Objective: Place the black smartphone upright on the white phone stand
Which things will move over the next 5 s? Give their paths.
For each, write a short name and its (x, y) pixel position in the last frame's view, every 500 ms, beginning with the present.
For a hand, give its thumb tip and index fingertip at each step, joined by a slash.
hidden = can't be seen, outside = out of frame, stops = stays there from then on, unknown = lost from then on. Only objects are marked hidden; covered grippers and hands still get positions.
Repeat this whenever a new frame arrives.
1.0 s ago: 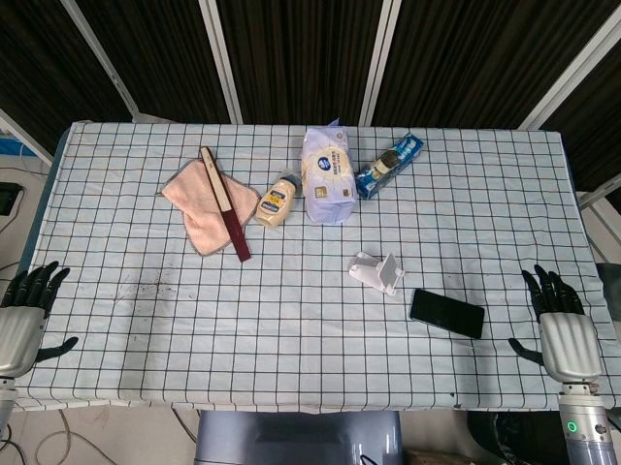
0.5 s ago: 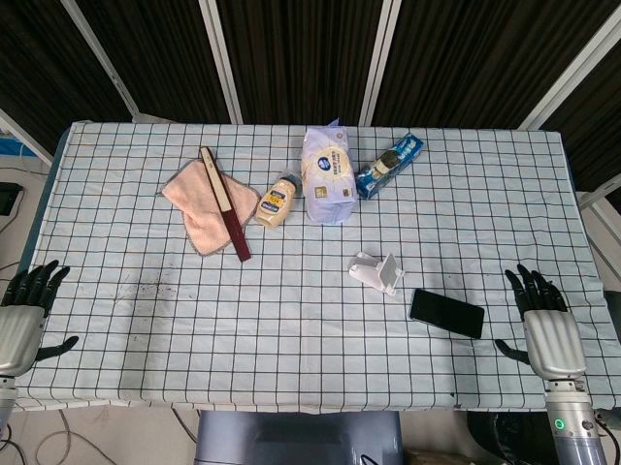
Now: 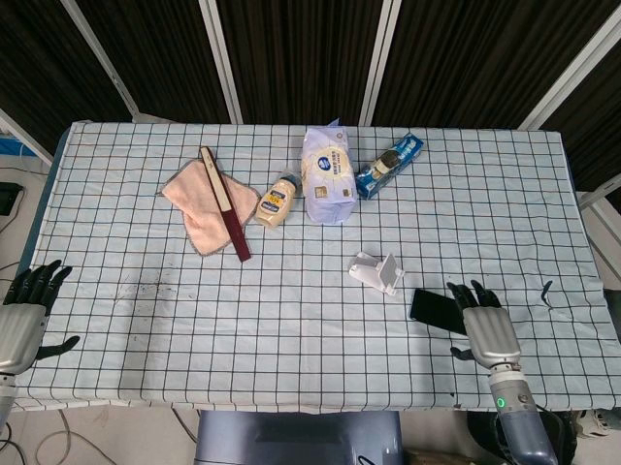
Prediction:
black smartphone: (446, 313) (446, 313) (446, 313) (446, 313) (446, 313) (446, 313) (446, 311) (446, 313) (442, 310) (427, 291) (397, 267)
right robot hand: (451, 349)/(447, 283) (434, 339)/(432, 287) (433, 336)/(435, 291) (435, 333)/(438, 290) (436, 333)/(440, 292) (434, 328)/(439, 291) (434, 326)/(439, 290) (435, 328)/(440, 292) (431, 325)/(437, 288) (415, 305)/(427, 269) (394, 281)/(400, 252)

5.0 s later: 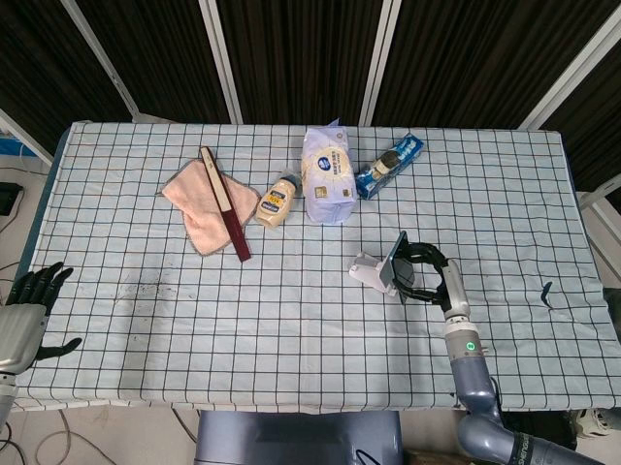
right robot hand: (394, 281)/(400, 252) (394, 271)/(403, 243) (394, 274)/(405, 247) (394, 274)/(406, 248) (394, 275)/(406, 250) (392, 277)/(404, 252) (388, 278)/(401, 252) (386, 279)/(397, 251) (382, 282)/(393, 251) (380, 285)/(395, 253) (386, 286)/(418, 250)

